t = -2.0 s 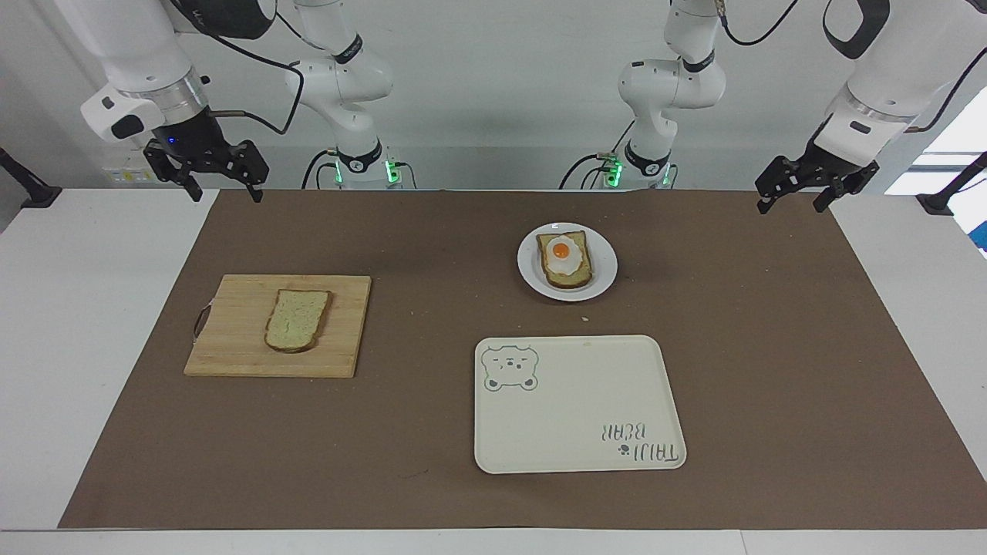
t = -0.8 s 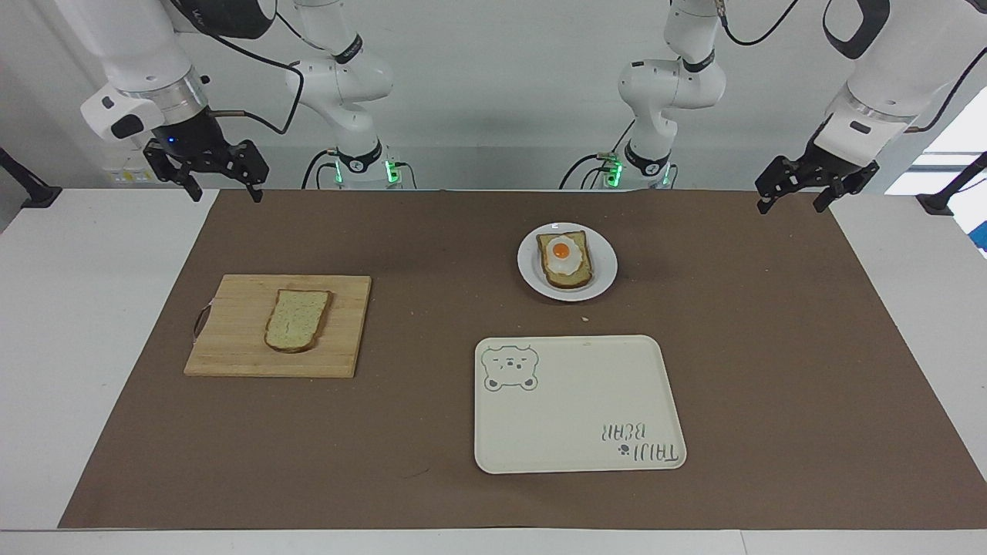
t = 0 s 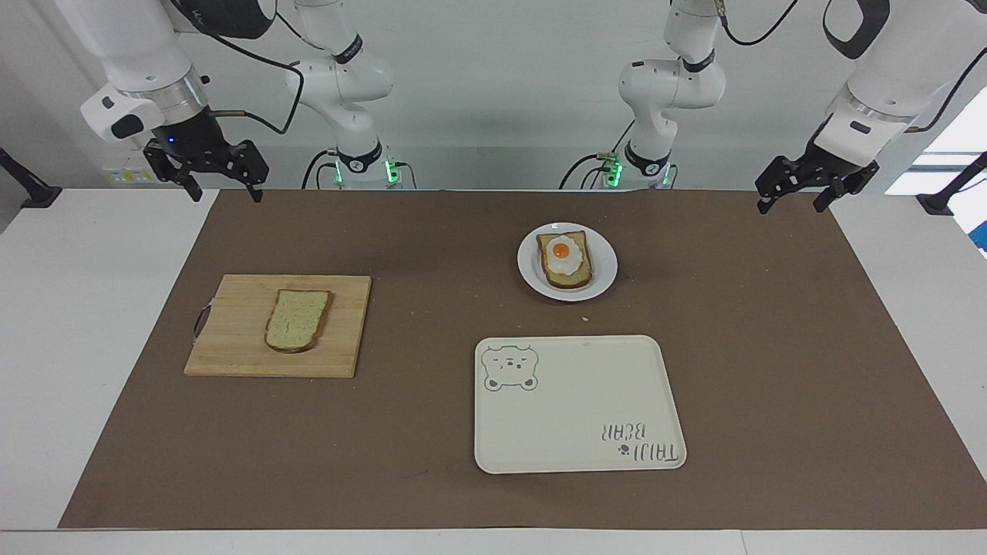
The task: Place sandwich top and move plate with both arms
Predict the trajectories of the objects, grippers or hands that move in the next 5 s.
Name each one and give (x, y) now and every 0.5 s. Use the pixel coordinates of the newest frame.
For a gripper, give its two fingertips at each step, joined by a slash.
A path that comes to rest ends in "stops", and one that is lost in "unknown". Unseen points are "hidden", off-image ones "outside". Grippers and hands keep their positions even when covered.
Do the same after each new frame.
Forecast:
robot's right gripper: (200, 195)/(256, 197) (200, 195)/(256, 197) (200, 195)/(256, 197) (195, 204)/(252, 206) (217, 246)/(270, 247) (244, 297)/(292, 299) (238, 314)/(282, 311) (255, 321)/(295, 317) (265, 322)/(293, 319) (274, 321)/(278, 321) (275, 321)/(277, 321)

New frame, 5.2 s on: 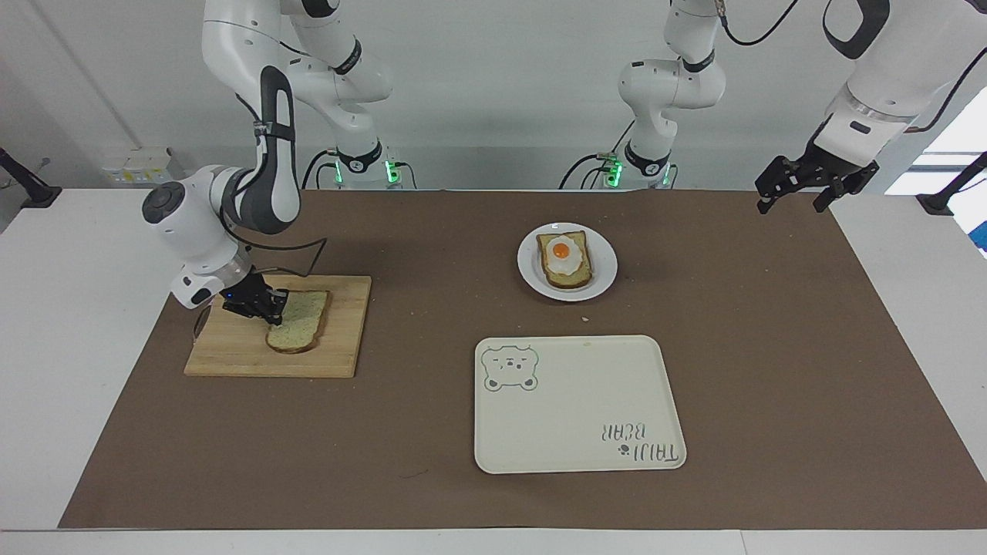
plain bread slice: (298, 319) (301, 312) (347, 296) (434, 278) (474, 264) (522, 246) (572, 241) (580, 247) (575, 258) stops
robot's right gripper: (275, 320)/(278, 320) (278, 298)/(281, 298) (341, 289)/(344, 288) (423, 271)/(425, 269) (476, 251)/(478, 249) (524, 234)/(526, 232) (554, 237)/(556, 235) (557, 250)/(559, 249) (553, 255)/(555, 254) (534, 267)/(562, 257) (485, 291)/(524, 277)

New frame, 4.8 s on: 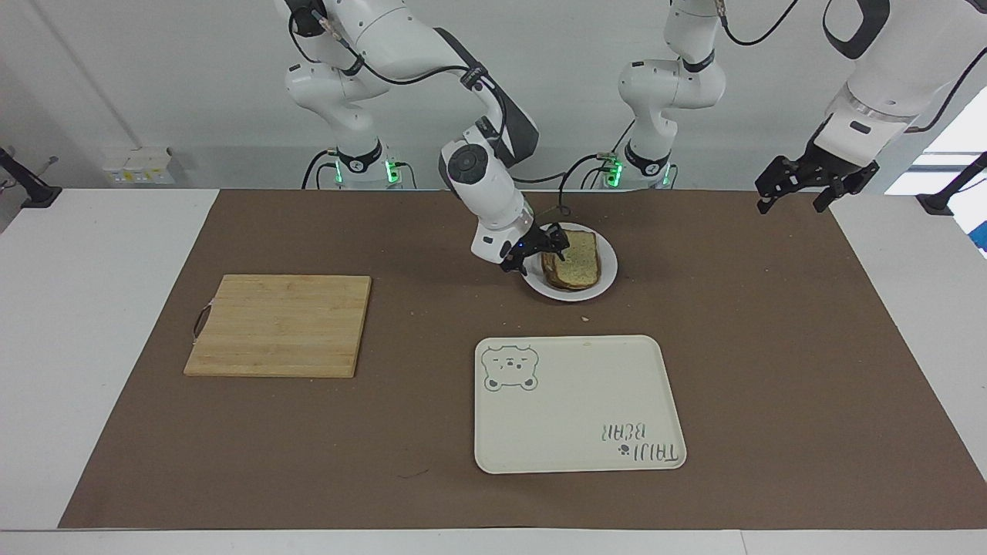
robot's left gripper: (764, 209)/(816, 207) (764, 209)/(816, 207) (766, 196)/(816, 194) (724, 217)/(765, 220) (680, 245)/(713, 253) (638, 253)/(669, 261) (611, 251)/(633, 261) (595, 252)/(609, 259) (591, 252)/(597, 255) (594, 252)/(597, 253) (602, 255)/(603, 256)
robot's right gripper: (511, 281)/(548, 266) (443, 300)/(485, 288) (400, 300)/(446, 291) (365, 269)/(416, 264) (304, 241)/(358, 242) (240, 223)/(293, 232) (191, 194)/(244, 203) (197, 198)/(249, 208) (205, 201)/(256, 210) stops

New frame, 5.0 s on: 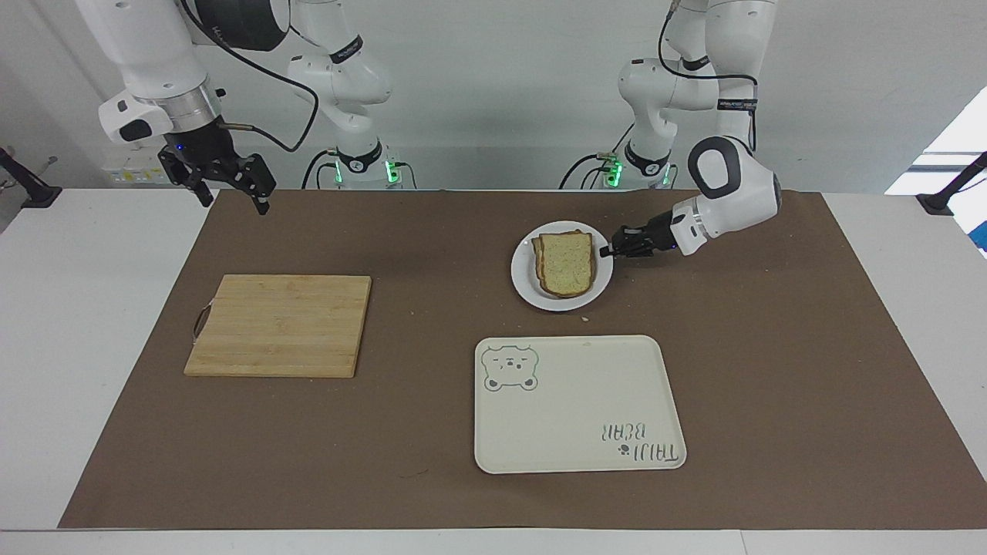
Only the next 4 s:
plain bread slice: (566, 264) (585, 278) (592, 319) (592, 348) (593, 387) (595, 397) stops
white round plate: (561, 265) (577, 281) (583, 322) (584, 351) (585, 391) (586, 401) stops
bread slice with fried egg: (560, 264) (575, 280) (581, 320) (581, 349) (581, 387) (583, 397) stops
robot's left gripper: (602, 255)/(603, 256) (621, 269)/(621, 269) (630, 305)/(631, 306) (630, 351)/(631, 352) (627, 377)/(629, 378) (644, 365)/(663, 373) (687, 327)/(723, 331) (739, 262)/(787, 263) (762, 203)/(816, 203)
robot's right gripper: (210, 202)/(263, 210) (205, 201)/(257, 210) (201, 201)/(252, 210) (206, 202)/(257, 210) (206, 202)/(257, 210) (202, 197)/(255, 204) (199, 180)/(253, 185) stops

